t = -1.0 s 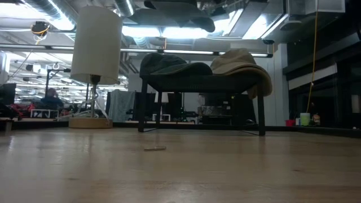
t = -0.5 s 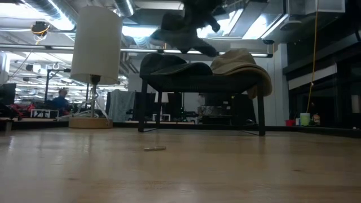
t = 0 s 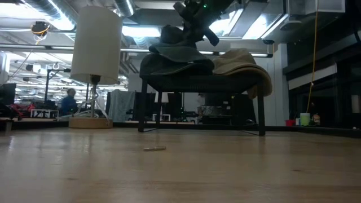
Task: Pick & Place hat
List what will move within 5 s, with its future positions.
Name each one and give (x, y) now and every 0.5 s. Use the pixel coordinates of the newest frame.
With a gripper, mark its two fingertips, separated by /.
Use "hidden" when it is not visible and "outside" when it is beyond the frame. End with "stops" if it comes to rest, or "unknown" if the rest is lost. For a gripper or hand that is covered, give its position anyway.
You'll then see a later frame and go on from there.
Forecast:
dark gray baseball cap: (178, 48) (175, 50) (174, 52) (173, 54) stops
robot's right gripper: (179, 45)/(180, 45) (176, 41)/(182, 45) (169, 24)/(183, 35) (176, 37)/(177, 38) (172, 24)/(174, 25) (173, 19)/(174, 22) (178, 9)/(178, 13) (224, 2)/(222, 6) (282, 6)/(277, 9) (302, 20)/(297, 22) (298, 27)/(293, 29)

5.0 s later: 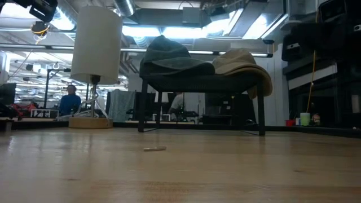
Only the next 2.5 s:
robot's left gripper: outside outside outside outside (82, 27)/(69, 19) (77, 36)/(62, 28)
robot's right gripper: (298, 27)/(293, 29) (303, 26)/(299, 28) (306, 26)/(301, 27) (305, 27)/(301, 29) (305, 30)/(300, 32) (305, 32)/(300, 34)

